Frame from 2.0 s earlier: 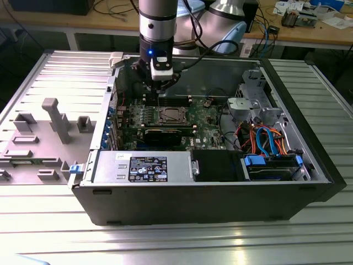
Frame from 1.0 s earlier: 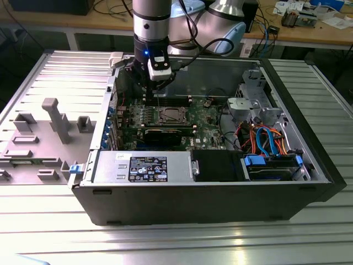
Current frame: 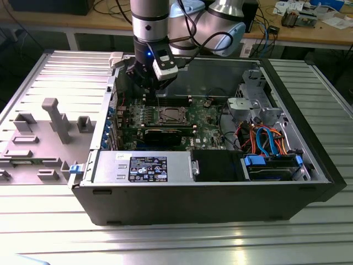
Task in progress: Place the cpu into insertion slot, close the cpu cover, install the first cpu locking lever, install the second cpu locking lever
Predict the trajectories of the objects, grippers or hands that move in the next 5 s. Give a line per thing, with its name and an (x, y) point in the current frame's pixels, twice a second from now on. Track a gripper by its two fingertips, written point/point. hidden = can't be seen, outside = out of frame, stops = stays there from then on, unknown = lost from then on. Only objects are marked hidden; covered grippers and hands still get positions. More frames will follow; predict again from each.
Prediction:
metal CPU locking lever: (158, 100) (158, 100) (158, 100) (158, 100) (158, 100) (158, 100) (158, 100) (158, 100) (159, 100) (160, 99) (166, 101)
gripper: (153, 99)/(153, 99) (153, 99)/(153, 99) (153, 99)/(153, 99) (153, 97)/(153, 97) (153, 96)/(153, 96) (153, 96)/(153, 96) (153, 96)/(153, 96) (153, 95)/(152, 95) (153, 93)/(153, 93) (157, 93)/(157, 93) (160, 94)/(160, 94)

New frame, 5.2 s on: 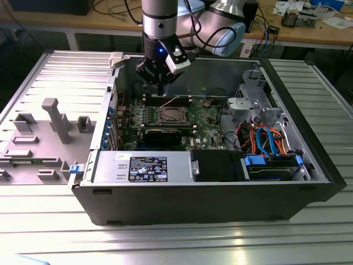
gripper: (160, 94)/(160, 94) (161, 94)/(160, 94) (161, 94)/(160, 94) (161, 93)/(160, 93) (162, 94)/(161, 94) (164, 96)/(164, 96) (165, 96)/(164, 96) (165, 96)/(164, 96) (165, 97)/(165, 97) (166, 98)/(166, 98) (167, 98)/(167, 98)

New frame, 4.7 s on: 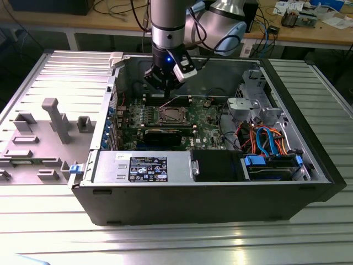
gripper: (167, 98)/(167, 98) (168, 99)/(168, 99) (169, 99)/(169, 99) (171, 100)/(170, 100) (173, 100)/(173, 100) (176, 101)/(175, 101) (177, 103)/(177, 103) stops

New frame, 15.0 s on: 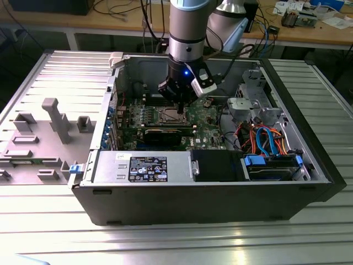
gripper: (181, 112)/(180, 112) (180, 114)/(180, 114) (175, 118)/(175, 118) (174, 118)/(174, 118) (174, 118)/(173, 118) (174, 118)/(173, 118) (172, 118)/(172, 118) stops

